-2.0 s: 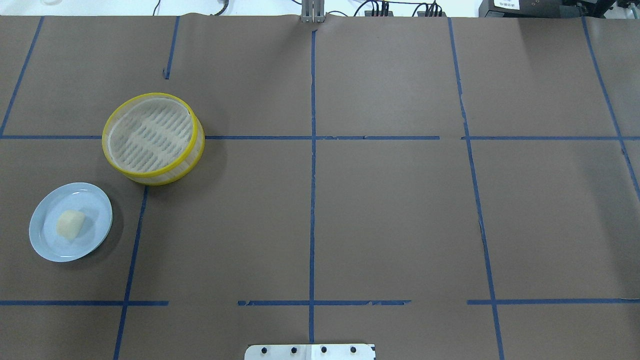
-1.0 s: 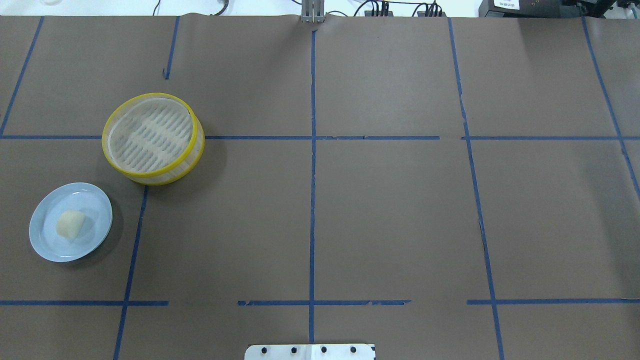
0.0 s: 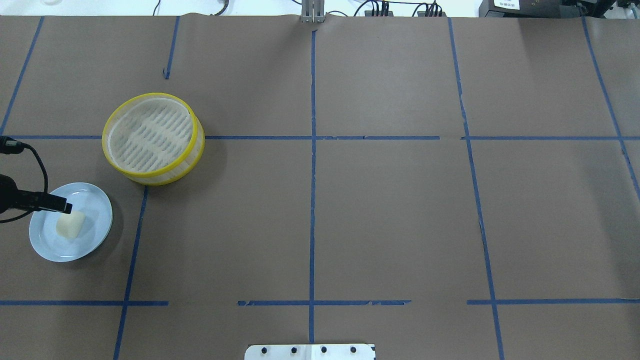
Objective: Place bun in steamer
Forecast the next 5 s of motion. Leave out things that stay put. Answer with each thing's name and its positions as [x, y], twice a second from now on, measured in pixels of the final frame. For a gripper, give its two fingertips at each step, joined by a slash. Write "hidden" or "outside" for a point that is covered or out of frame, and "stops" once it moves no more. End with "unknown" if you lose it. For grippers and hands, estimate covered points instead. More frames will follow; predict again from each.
white bun: [70, 224] [70, 224] [70, 224] [72, 225] [74, 216] [78, 180] [112, 141] [139, 121] [150, 135] [154, 141] [155, 143]
robot's left gripper: [31, 205]/[68, 208] [47, 222]/[82, 227] [52, 222]/[86, 227] [59, 221]/[88, 225] [70, 221]/[83, 223] [74, 184]/[84, 185] [118, 129]/[127, 129] [136, 122]/[145, 122] [147, 135]/[156, 134] [152, 144]/[161, 144] [147, 147]/[165, 145]

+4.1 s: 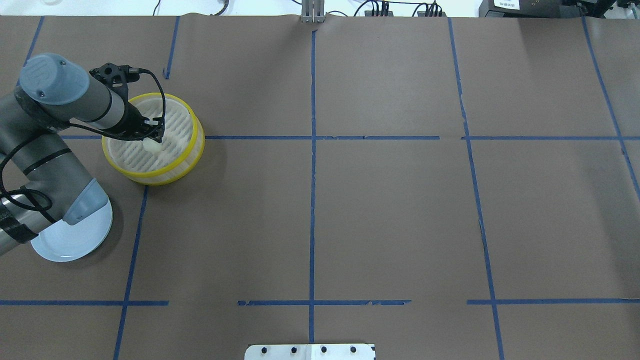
robot's left gripper: [149, 139]/[159, 138] [152, 146]/[162, 145] [144, 147]/[168, 145] [136, 147]/[171, 144] [125, 130]/[162, 125] [52, 75]/[93, 71] outside outside outside outside outside

